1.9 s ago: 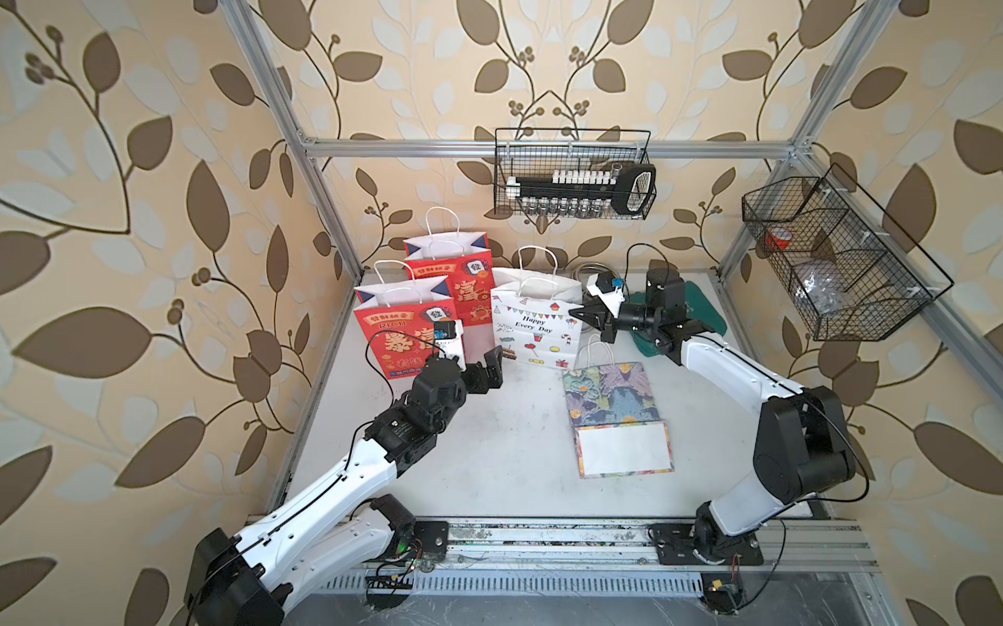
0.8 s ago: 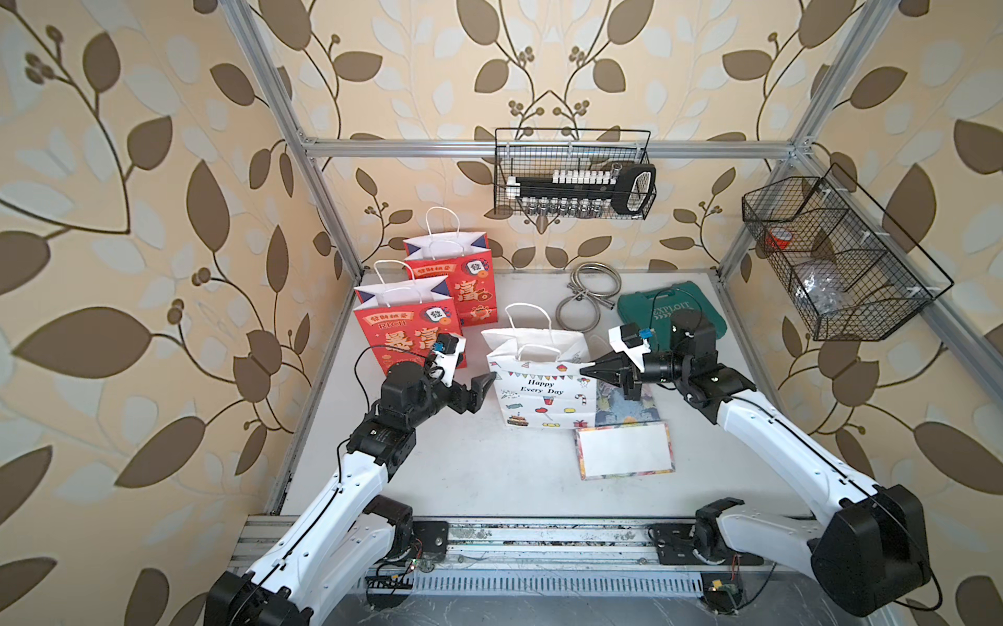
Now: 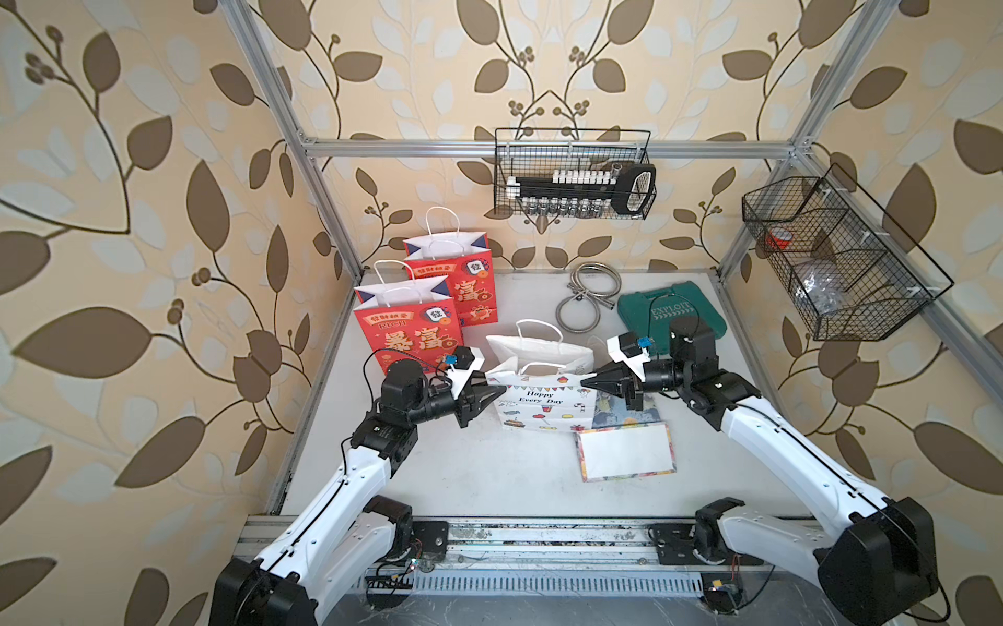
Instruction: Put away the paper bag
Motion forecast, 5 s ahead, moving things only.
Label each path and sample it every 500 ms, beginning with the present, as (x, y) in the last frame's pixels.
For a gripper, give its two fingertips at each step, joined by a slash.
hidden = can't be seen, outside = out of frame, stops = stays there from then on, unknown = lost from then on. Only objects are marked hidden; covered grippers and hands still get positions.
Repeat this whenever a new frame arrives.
white Happy Every Day paper bag: (542, 382) (531, 399) (530, 399) (530, 401) (527, 403) (522, 401) (526, 406) (538, 410) (542, 394) (547, 387) (549, 380)
robot's left gripper: (499, 378)/(505, 388) (500, 392)/(500, 393) (499, 397)/(499, 398) (498, 397)/(499, 399) (491, 383)/(494, 387) (481, 373)/(490, 382) (449, 350)/(484, 378) (490, 348)/(507, 384) (502, 372)/(502, 374) (501, 364)/(501, 364) (494, 341)/(507, 376)
robot's right gripper: (582, 382)/(582, 380) (574, 393)/(573, 377) (583, 392)/(592, 347) (571, 386)/(571, 346) (563, 401)/(555, 371) (548, 384)/(547, 377) (554, 377)/(553, 375) (573, 377)/(572, 375) (575, 357)/(575, 356) (585, 364)/(581, 348) (582, 354)/(582, 352)

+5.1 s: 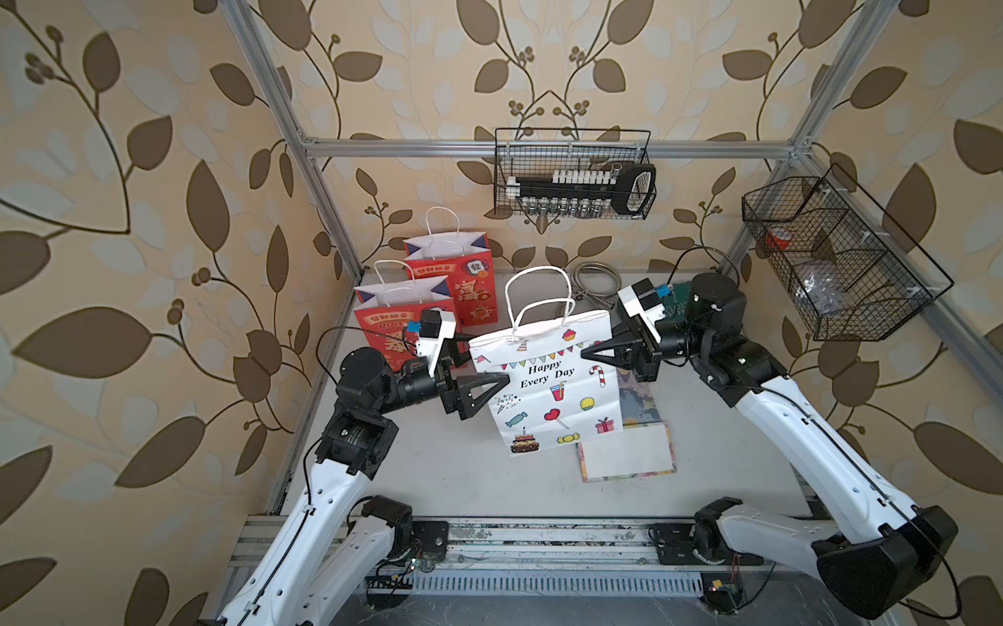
white Happy Every Day paper bag: (549, 379) (545, 370) (545, 370) (543, 367) (544, 365) (542, 349) (541, 346) (536, 344) (535, 348) (541, 368) (544, 387)
robot's left gripper: (493, 341)/(507, 377) (501, 366)/(503, 373) (498, 359)/(508, 387) (500, 363)/(500, 364) (498, 348)/(498, 349) (495, 338)/(495, 339) (492, 325)/(495, 336) (494, 340)/(497, 348) (501, 347)/(501, 348) (506, 361)/(506, 362) (511, 371)/(511, 372)
robot's right gripper: (582, 351)/(582, 350) (581, 338)/(581, 337) (577, 336)/(576, 334) (576, 343)/(576, 341) (583, 370)/(580, 361) (593, 374)/(589, 353) (590, 356)/(590, 354) (590, 345)/(589, 343) (594, 369)/(587, 329) (606, 369)/(603, 320) (571, 346)/(570, 345)

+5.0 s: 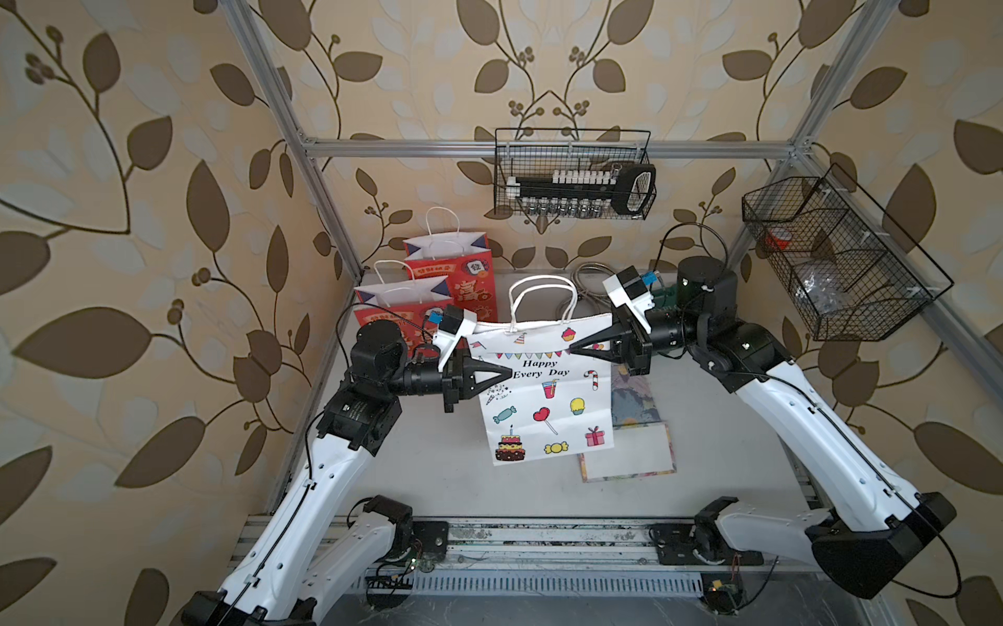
white Happy Every Day paper bag: (544, 387) (539, 391) (540, 396) (547, 393) (551, 384) (553, 378) (554, 372) (556, 365) (554, 360) (559, 361) (564, 362)
robot's left gripper: (511, 371)/(511, 372) (507, 371)/(512, 385) (492, 378)/(513, 402) (486, 387)/(509, 412) (503, 387)/(521, 418) (502, 388)/(521, 421) (509, 395)/(518, 411) (508, 373)/(528, 405) (527, 374)/(531, 383) (525, 373)/(529, 380) (522, 354)/(533, 374)
robot's right gripper: (571, 346)/(570, 345) (559, 365)/(558, 363) (561, 364)/(561, 363) (567, 363)/(567, 361) (574, 349)/(574, 348) (576, 341)/(575, 340) (574, 334)/(574, 333) (573, 328)/(572, 327) (572, 319)/(571, 317) (578, 317)/(578, 316) (582, 321)/(581, 319)

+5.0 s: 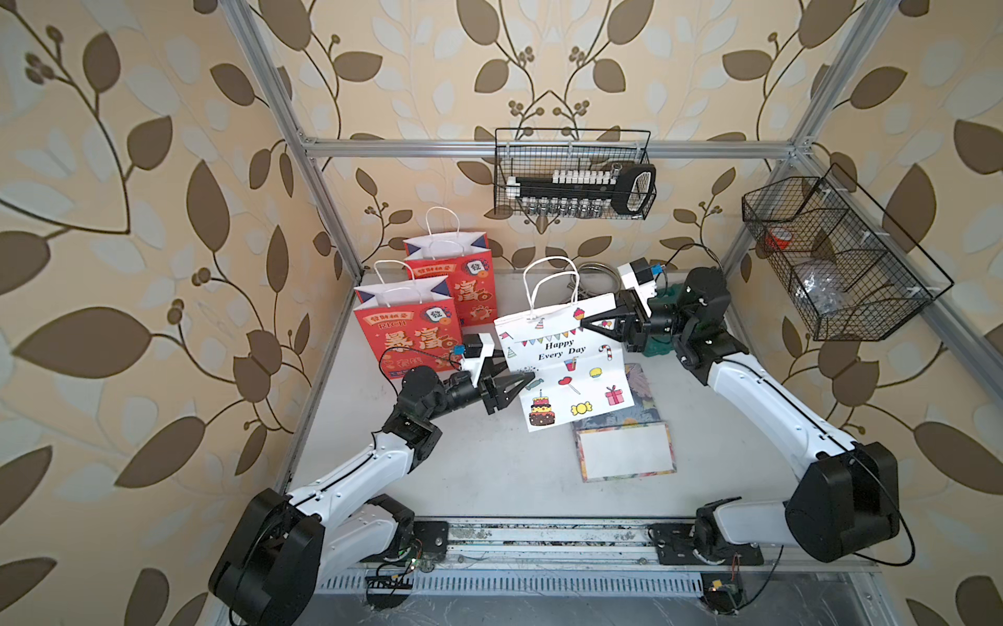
white Happy Every Day paper bag: (564, 362) (565, 365) (565, 364) (564, 361) (556, 339) (542, 305) (566, 320) (574, 322) (577, 329) (580, 311) (558, 326)
robot's left gripper: (522, 354)/(533, 374) (519, 339)/(532, 361) (519, 326)/(532, 349) (527, 353)/(536, 365) (532, 356)/(532, 356) (514, 325)/(514, 325) (535, 341)/(535, 342) (541, 350)/(541, 351) (535, 331)/(541, 349) (485, 327)/(515, 349) (523, 350)/(532, 370)
robot's right gripper: (582, 321)/(581, 319) (583, 325)/(583, 324) (584, 327)/(584, 325) (583, 326)/(583, 324) (593, 328)/(591, 302) (626, 351)/(650, 315) (617, 382)/(619, 337) (605, 369)/(603, 347) (605, 359)/(604, 357) (604, 343)/(604, 342) (589, 356)/(589, 354)

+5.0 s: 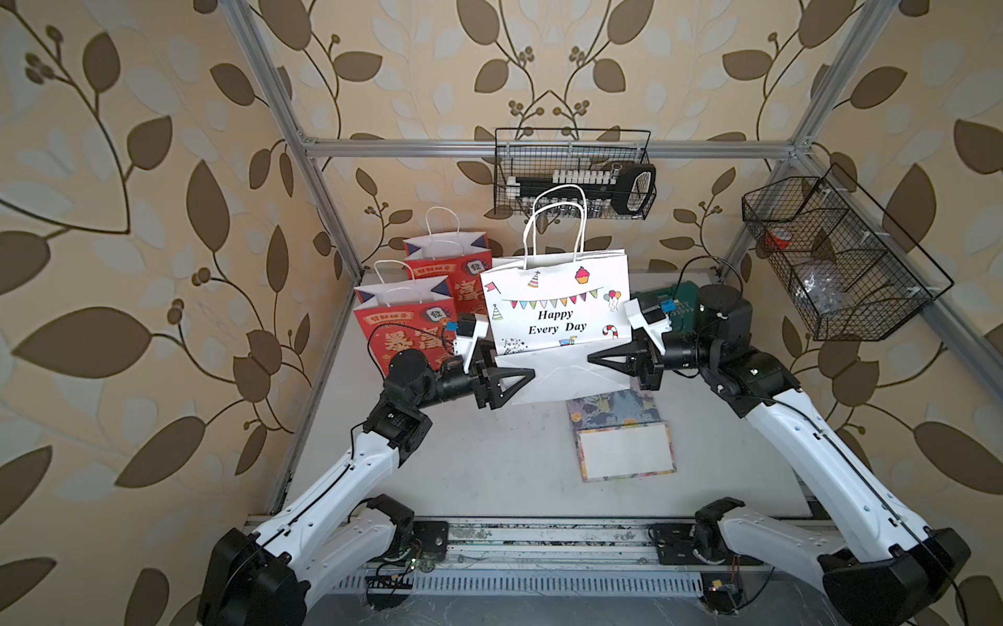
robot's left gripper: (522, 350)/(532, 372) (524, 345)/(529, 360) (524, 340)/(528, 353) (522, 329)/(527, 345) (516, 313)/(523, 333) (511, 293)/(518, 312) (497, 289)/(513, 318) (518, 345)/(528, 373) (528, 348)/(528, 349) (526, 349)/(526, 349) (530, 359)/(530, 359)

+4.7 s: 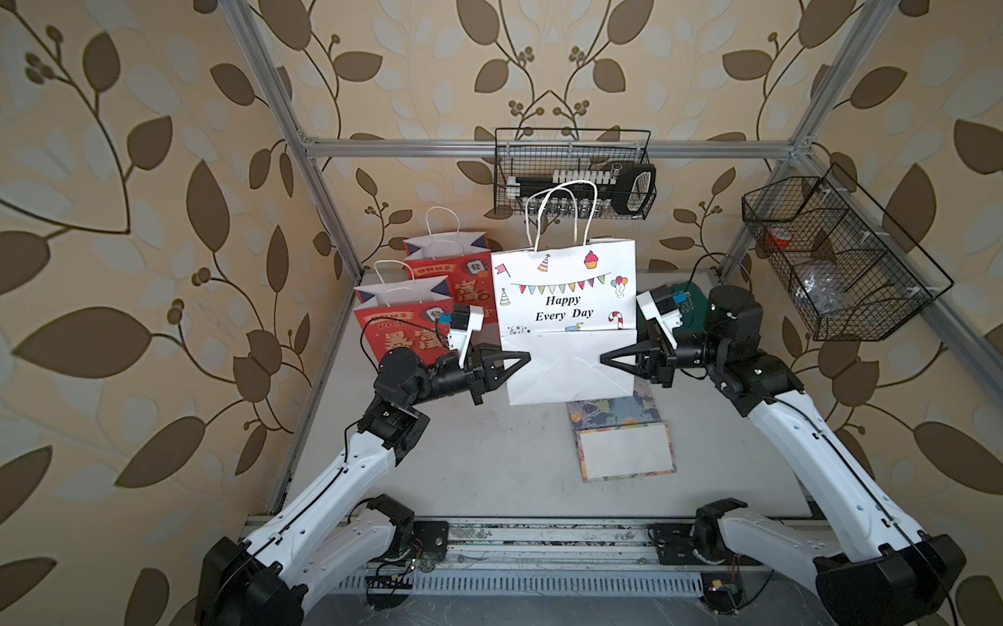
white Happy Every Day paper bag: (567, 319) (569, 331) (572, 342) (573, 349) (575, 357) (610, 397) (619, 410) stops
robot's left gripper: (529, 355)/(529, 355) (531, 366)/(532, 367) (531, 372)/(531, 373) (531, 378)/(531, 378) (539, 385)/(539, 386) (604, 413)/(605, 413) (607, 417)/(614, 415) (558, 434)/(588, 425) (542, 418)/(563, 411) (534, 417)/(552, 410) (540, 412)/(557, 405)
robot's right gripper: (601, 357)/(600, 349) (600, 342)/(600, 338) (602, 330)/(603, 318) (605, 319)/(607, 305) (613, 314)/(634, 282) (654, 332)/(699, 306) (649, 342)/(692, 318) (642, 346)/(682, 324) (660, 356)/(699, 355) (683, 416)/(720, 432) (684, 431)/(714, 450)

